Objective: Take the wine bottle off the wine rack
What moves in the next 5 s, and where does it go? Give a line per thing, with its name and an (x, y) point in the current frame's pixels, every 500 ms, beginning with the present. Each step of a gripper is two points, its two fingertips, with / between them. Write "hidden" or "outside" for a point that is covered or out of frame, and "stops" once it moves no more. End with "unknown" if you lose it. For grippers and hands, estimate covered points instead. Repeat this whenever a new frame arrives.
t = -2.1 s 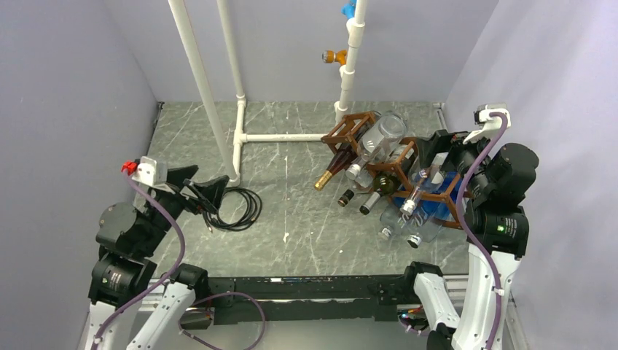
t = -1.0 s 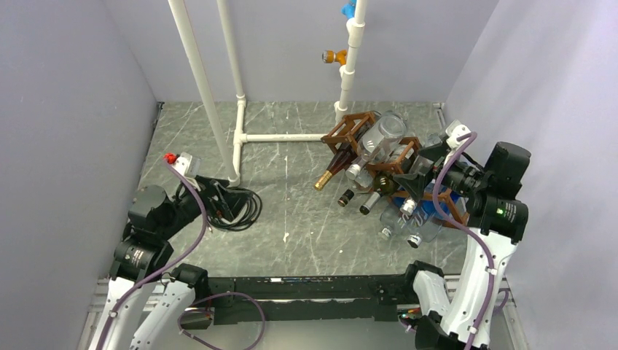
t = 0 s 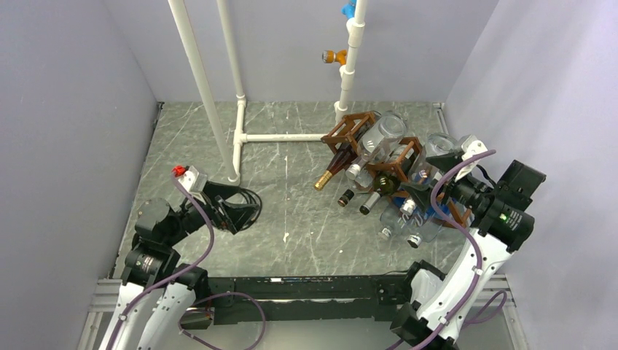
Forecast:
robot's left gripper: (239, 188)/(258, 204) (246, 182)/(264, 198) (260, 180)/(276, 196) (262, 175)/(278, 186) (287, 171)/(303, 180) (305, 160)/(328, 167) (323, 152)/(348, 157) (330, 149)/(355, 156) (340, 155)/(366, 162) (347, 160)/(367, 165) (354, 162)/(369, 166)
robot's right gripper: (403, 181)/(427, 158) (407, 177)/(431, 155) (410, 173)/(434, 153) (412, 165)/(437, 147) (411, 166)/(434, 149) (410, 167)/(433, 151) stops

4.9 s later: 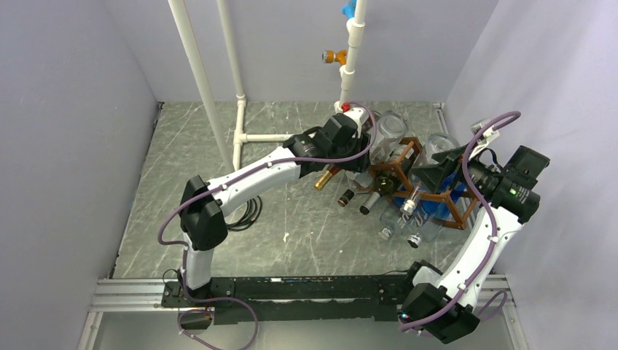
clear glass bottle with silver cap: (378, 142) (379, 141) (380, 141) (380, 142) (376, 145) (373, 144) (368, 140) (360, 131) (350, 123) (333, 135) (315, 151)
robot's left gripper: (353, 162)/(369, 166) (356, 163)/(370, 167) (362, 164)/(372, 166) (361, 163)/(370, 166) (356, 168)/(364, 172) (356, 167)/(364, 170) (355, 166)/(362, 167) (351, 158)/(359, 159) (342, 151)/(350, 152) (327, 157)/(335, 158) (298, 179)/(306, 181)

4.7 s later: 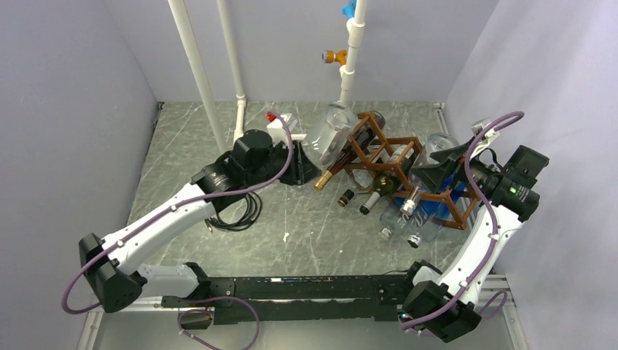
clear glass bottle with silver cap: (324, 141) (305, 160) (297, 173) (292, 185) (287, 198) (290, 207) (292, 216) (292, 219) stops
robot's left gripper: (313, 169)/(320, 171) (290, 187)/(298, 189) (280, 197)/(288, 200) (272, 210)/(280, 213) (272, 222)/(281, 224) (273, 233)/(282, 234) (277, 238)/(285, 239) (276, 241)/(284, 242) (275, 246)/(284, 245) (274, 249)/(284, 247) (278, 243)/(292, 240)
robot's right gripper: (412, 167)/(431, 154) (415, 164)/(434, 152) (410, 165)/(427, 151) (391, 172)/(404, 152) (372, 179)/(380, 153) (349, 198)/(347, 168) (328, 220)/(316, 189) (317, 236)/(305, 207) (307, 236)/(297, 210) stops

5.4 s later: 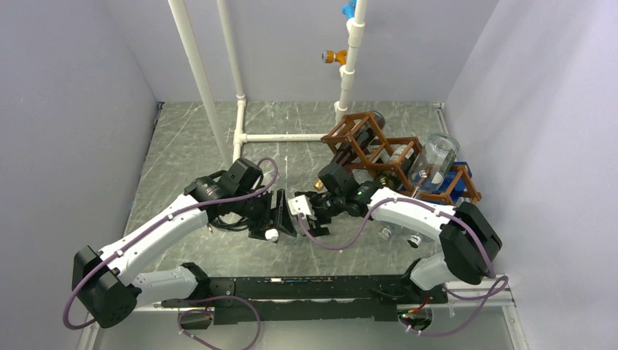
robot's left gripper: (277, 240)/(295, 234) (279, 233)/(297, 226) (280, 223)/(298, 218) (270, 211)/(288, 217) (263, 198)/(281, 211) (256, 193)/(273, 211) (260, 190)/(275, 215) (270, 190)/(283, 219) (282, 192)/(295, 219) (290, 200)/(297, 215) (291, 202)/(296, 211)
robot's right gripper: (303, 236)/(295, 212) (304, 236)/(297, 212) (308, 239)/(301, 215) (311, 235)/(303, 209) (330, 223)/(320, 194) (361, 206)/(358, 172) (380, 191)/(388, 158) stops

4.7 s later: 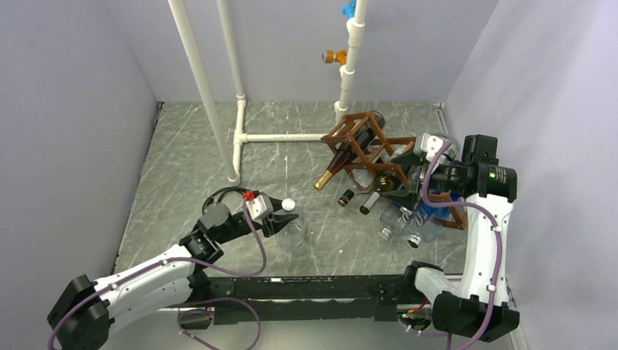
clear glass bottle with silver cap: (290, 227) (287, 223) (290, 191) (292, 158) (292, 144) (292, 139) stops
robot's left gripper: (293, 205)/(298, 214) (289, 197)/(294, 206) (284, 164)/(291, 170) (291, 130)/(298, 135) (292, 117)/(299, 122) (292, 116)/(300, 120) (295, 113)/(302, 117) (294, 112)/(303, 117) (282, 90)/(305, 102) (279, 103)/(302, 115) (275, 133)/(296, 142)

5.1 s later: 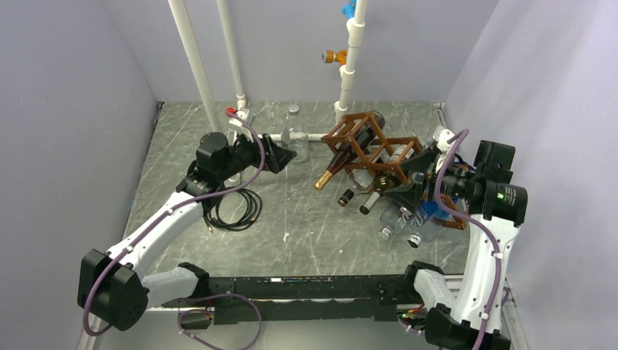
robot's left gripper: (276, 145)/(295, 153) (282, 159)/(298, 165) (308, 174)/(318, 187) (344, 187)/(351, 204) (377, 193)/(387, 206) (398, 195)/(415, 206) (397, 195)/(418, 207) (404, 196)/(422, 206) stops
robot's right gripper: (385, 191)/(400, 165) (397, 171)/(418, 156) (415, 150)/(442, 147) (432, 136)/(461, 142) stops

